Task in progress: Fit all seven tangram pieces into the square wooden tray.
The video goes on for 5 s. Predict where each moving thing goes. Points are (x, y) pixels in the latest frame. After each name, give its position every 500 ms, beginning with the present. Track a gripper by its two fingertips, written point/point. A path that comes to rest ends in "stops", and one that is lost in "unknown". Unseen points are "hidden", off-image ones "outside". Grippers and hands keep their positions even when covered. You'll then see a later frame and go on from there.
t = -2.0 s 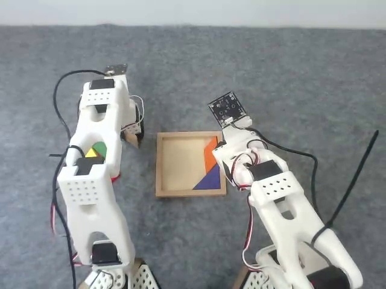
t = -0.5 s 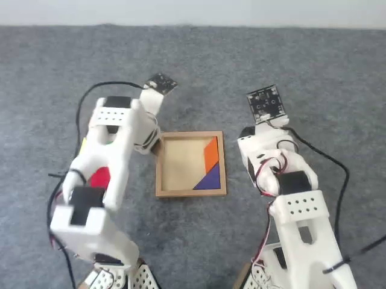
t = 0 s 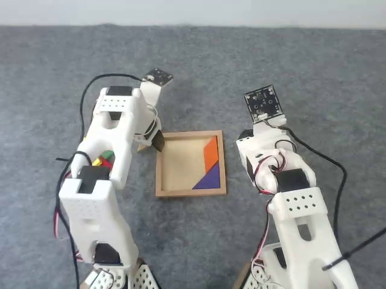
left gripper: (161, 151)/(136, 139) (155, 149)/(134, 138) (149, 149)/(132, 139) (157, 151)/(136, 140) stops
right gripper: (245, 131)/(262, 127) (245, 130)/(262, 127) (244, 129)/(261, 126) (242, 131)/(259, 128) (230, 141)/(245, 137) (218, 151)/(232, 146) (216, 158)/(228, 152) (210, 158)/(221, 154) (204, 157)/(215, 154) (211, 151)/(221, 148) (211, 150)/(221, 146)

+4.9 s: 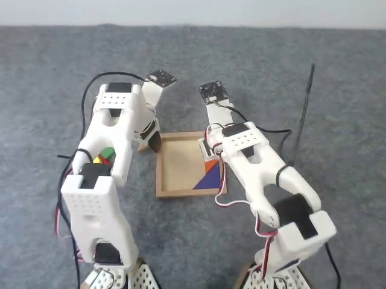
left gripper: (157, 152)/(136, 140) (153, 151)/(134, 139) (150, 152)/(133, 140) (153, 153)/(136, 140) (153, 151)/(137, 138) (153, 148)/(136, 135) (150, 146)/(134, 134) (147, 143)/(131, 132) (145, 139)/(131, 129) (144, 134)/(132, 125) (144, 128)/(133, 122)

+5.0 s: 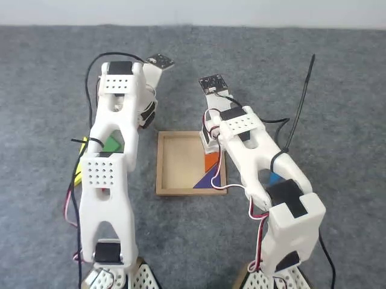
square wooden tray: (191, 163) (191, 163) (191, 163) (191, 163) (191, 163) (191, 165) (191, 173) stops
left gripper: (144, 128)/(133, 122) (155, 135)/(144, 127) (148, 160)/(139, 151) (153, 174)/(145, 164) (167, 178)/(161, 167) (181, 187)/(177, 172) (181, 195)/(174, 170) (163, 175)/(149, 159) (146, 155)/(124, 148) (122, 160)/(102, 158) (97, 172)/(80, 173)
right gripper: (212, 146)/(221, 142) (212, 146)/(221, 142) (223, 146)/(232, 143) (232, 142)/(242, 140) (273, 131)/(284, 131) (271, 138)/(283, 138) (267, 140)/(279, 139) (259, 142)/(271, 140) (250, 145)/(262, 142) (223, 160)/(233, 155) (191, 179)/(199, 172)

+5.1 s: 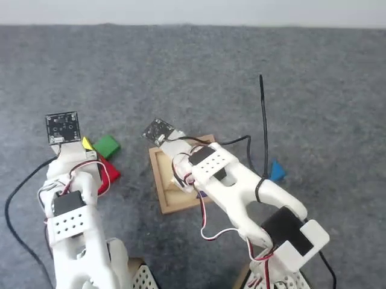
square wooden tray: (191, 173) (191, 173) (188, 176) (183, 179) (183, 179) (183, 179) (184, 180) (184, 180) (184, 181) (184, 183) (183, 185)
orange parallelogram: (207, 160) (207, 160) (205, 162) (201, 164) (201, 164) (201, 164) (201, 165) (201, 165) (201, 165) (200, 168) (200, 170)
right gripper: (185, 183)/(192, 175) (185, 187)/(191, 179) (182, 191)/(187, 183) (177, 196)/(182, 188) (175, 196)/(181, 188) (176, 205)/(180, 196) (177, 202)/(181, 193) (178, 198)/(181, 190) (178, 196)/(182, 188) (177, 200)/(180, 192) (180, 198)/(185, 190)

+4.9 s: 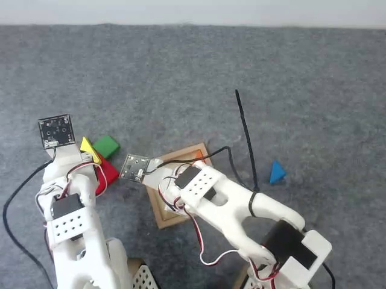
left gripper: (90, 176)/(74, 179) (90, 176)/(75, 179) (93, 175)/(77, 177) (106, 166)/(90, 168) (119, 158)/(102, 158) (119, 165)/(102, 164) (115, 177)/(97, 174) stops
right gripper: (176, 204)/(179, 195) (200, 176)/(206, 169) (222, 155)/(231, 149) (238, 159)/(248, 154) (253, 163)/(264, 159) (263, 168)/(274, 166) (270, 174)/(282, 173) (272, 176)/(285, 175) (271, 176)/(285, 174) stops

